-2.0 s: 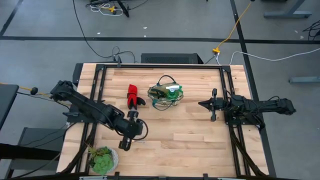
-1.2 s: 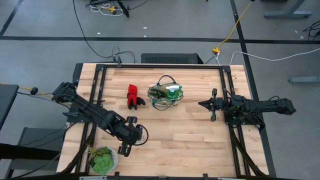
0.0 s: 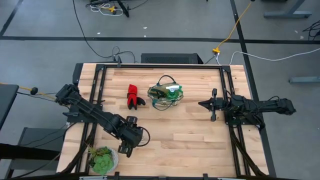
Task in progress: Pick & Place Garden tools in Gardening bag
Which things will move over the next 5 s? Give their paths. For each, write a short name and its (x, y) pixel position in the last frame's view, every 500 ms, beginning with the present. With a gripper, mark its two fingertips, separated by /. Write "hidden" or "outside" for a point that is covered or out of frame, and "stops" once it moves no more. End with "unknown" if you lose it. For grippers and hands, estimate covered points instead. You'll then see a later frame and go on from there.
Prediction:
robot's left gripper: (135, 133)/(133, 143) (136, 134)/(133, 144) (132, 137)/(130, 146) (129, 138)/(127, 147) (128, 138)/(128, 146) (128, 139)/(128, 144) (128, 140)/(128, 143) (128, 141)/(128, 143) (130, 141)/(129, 144) (137, 141)/(137, 143) (144, 132)/(143, 135)

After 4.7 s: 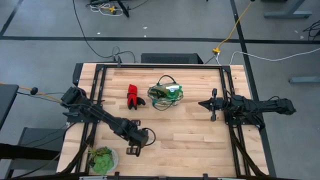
robot's left gripper: (139, 139)/(138, 142) (145, 126)/(145, 128) (152, 112)/(151, 115) (158, 100)/(158, 103) (161, 88)/(161, 90) (160, 88)/(160, 91) (156, 89)/(156, 91) (154, 84)/(154, 87) (155, 85)/(155, 88) (156, 91)/(156, 93) (156, 85)/(156, 88)

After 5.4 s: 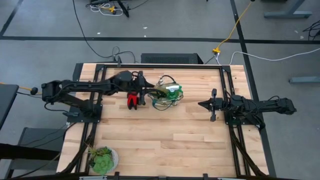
robot's left gripper: (156, 87)/(156, 89) (158, 89)/(159, 91) (158, 90)/(158, 93) (157, 89)/(157, 92) (156, 90)/(156, 92) (155, 87)/(156, 92) (155, 86)/(156, 92) (155, 85)/(155, 92) (152, 85)/(153, 92) (143, 85)/(144, 92) (139, 92)/(140, 99)

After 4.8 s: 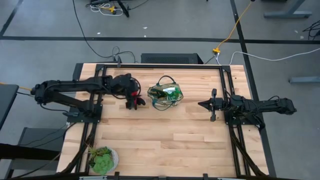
robot's left gripper: (140, 89)/(141, 95) (136, 98)/(136, 105) (134, 101)/(134, 107) (135, 107)/(133, 113) (136, 106)/(132, 111) (140, 107)/(135, 109) (140, 105)/(135, 108) (142, 105)/(138, 108) (137, 104)/(132, 109) (133, 106)/(126, 111) (134, 104)/(126, 109)

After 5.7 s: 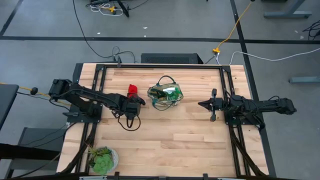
robot's left gripper: (135, 102)/(127, 108) (138, 102)/(127, 107) (138, 103)/(127, 108) (138, 103)/(128, 107) (139, 102)/(128, 105) (138, 103)/(130, 105) (137, 103)/(132, 104) (137, 103)/(134, 104) (137, 106)/(136, 106) (138, 105)/(137, 105) (141, 105)/(140, 105)

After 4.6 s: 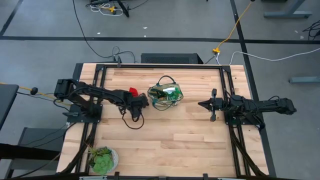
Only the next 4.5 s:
red and black gloves: (137, 98) (138, 98) (138, 98) (144, 96) (151, 90) (156, 87) (157, 87) (152, 87) (147, 87) (142, 88)
robot's left gripper: (139, 105)/(138, 105) (142, 105)/(141, 106) (140, 105)/(140, 106) (142, 101)/(142, 102) (150, 92)/(149, 92) (158, 85)/(158, 86) (159, 86)/(159, 86) (154, 87)/(154, 88) (148, 86)/(148, 87) (144, 90)/(144, 91)

